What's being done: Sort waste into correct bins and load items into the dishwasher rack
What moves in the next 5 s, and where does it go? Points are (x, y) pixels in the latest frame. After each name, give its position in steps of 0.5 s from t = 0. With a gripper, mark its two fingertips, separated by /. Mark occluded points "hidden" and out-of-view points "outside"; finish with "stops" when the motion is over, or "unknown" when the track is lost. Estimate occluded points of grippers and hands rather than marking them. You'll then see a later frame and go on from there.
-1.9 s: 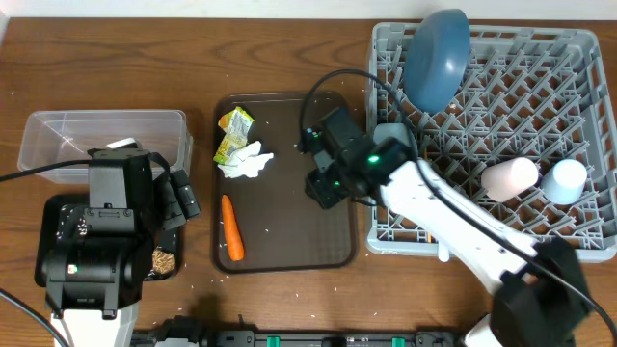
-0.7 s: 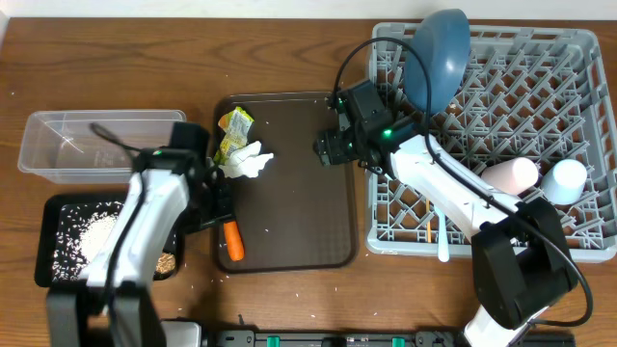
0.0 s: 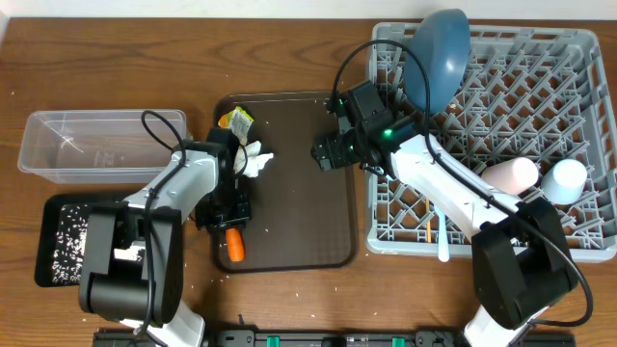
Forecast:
orange carrot: (232, 228) (179, 234) (119, 238) (129, 225) (130, 223) hidden hidden hidden hidden (130, 223) (130, 223)
crumpled white napkin: (246, 162) (246, 162) (246, 162) (246, 162) (246, 162) (245, 162) (243, 163) (241, 164) (230, 152) (234, 148) (244, 160)
robot's left gripper: (229, 233)/(239, 231) (168, 229)/(178, 223) (112, 247)/(116, 237) (111, 255)/(123, 227) (154, 156)/(184, 143) (211, 145)/(252, 150) (226, 133)/(247, 137) (237, 144)/(240, 144) (203, 107)/(204, 107) (223, 117)/(224, 117) (234, 127)/(236, 128)
robot's right gripper: (315, 153)/(347, 144) (315, 155)/(348, 145) (317, 159)/(350, 149) (318, 161)/(351, 151) (319, 159)/(353, 152) (329, 149)/(363, 148) stops

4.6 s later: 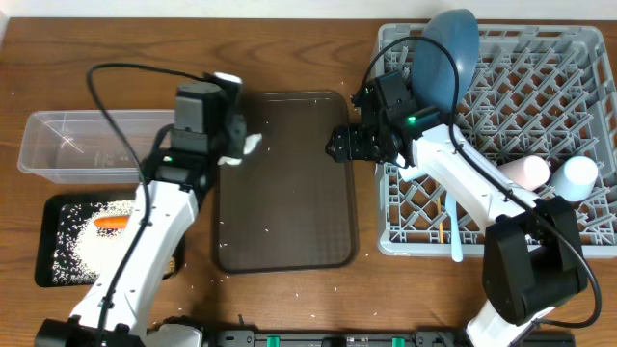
yellow-green wrapper: hidden hidden hidden (138, 124) (141, 135) (149, 153) (149, 153) hidden hidden (149, 155) (149, 155)
crumpled white napkin: (237, 149) (245, 161) (254, 174) (260, 183) (260, 183) (260, 183) (260, 183) hidden hidden (137, 144) hidden
robot's left gripper: (228, 119)/(229, 119) (231, 126)/(237, 128) (233, 128)/(234, 129) (126, 135)/(127, 134) (118, 129)/(134, 106) (168, 137)/(201, 124) (231, 175)/(262, 180) (246, 188)/(247, 188) (125, 127)/(126, 126) (120, 153)/(160, 129) (156, 143)/(207, 135)
robot's right gripper: (330, 149)/(363, 149) (330, 149)/(363, 149) (330, 150)/(363, 150) (330, 151)/(364, 151) (330, 153)/(364, 153) (329, 153)/(364, 153) (329, 153)/(364, 153) (329, 153)/(364, 153) (329, 153)/(364, 152) (331, 152)/(364, 152) (341, 132)/(379, 123)

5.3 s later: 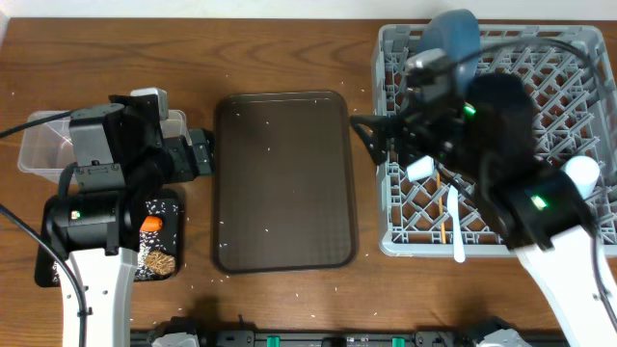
robot's left gripper: (161, 143)/(212, 136) (162, 143)/(213, 136) (162, 143)/(213, 136) (162, 143)/(213, 136) (162, 143)/(213, 136) (162, 142)/(213, 136) (156, 151)/(208, 144) (139, 190)/(199, 188) (150, 198)/(207, 199) (174, 196)/(224, 199) (174, 195)/(224, 199)
robot's right gripper: (353, 120)/(400, 95) (382, 133)/(438, 103) (447, 144)/(514, 129) (437, 198)/(494, 184) (428, 197)/(482, 183) (420, 206)/(470, 194) stops

